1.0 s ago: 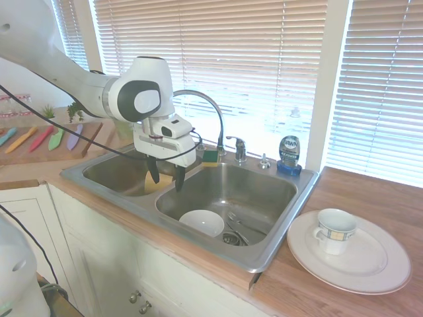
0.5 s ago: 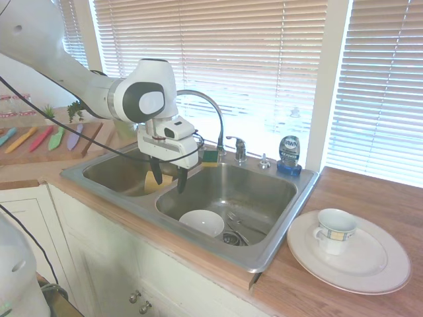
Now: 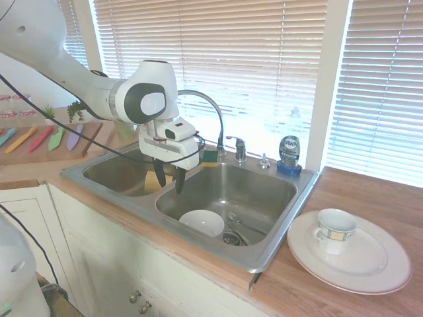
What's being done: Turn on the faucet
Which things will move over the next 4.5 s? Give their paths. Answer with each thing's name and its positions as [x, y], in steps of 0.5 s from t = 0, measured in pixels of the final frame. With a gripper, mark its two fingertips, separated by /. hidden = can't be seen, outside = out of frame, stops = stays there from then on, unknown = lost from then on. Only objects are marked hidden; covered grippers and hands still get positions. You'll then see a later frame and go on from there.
gripper: [181, 193]/[165, 186] [178, 190]/[171, 186] [196, 176]/[194, 175] [221, 163]/[221, 163] [230, 158]/[230, 158] [235, 146]/[235, 146] [236, 134]/[236, 134] [236, 132]/[236, 132] [222, 170]/[222, 170] [207, 174]/[207, 174]

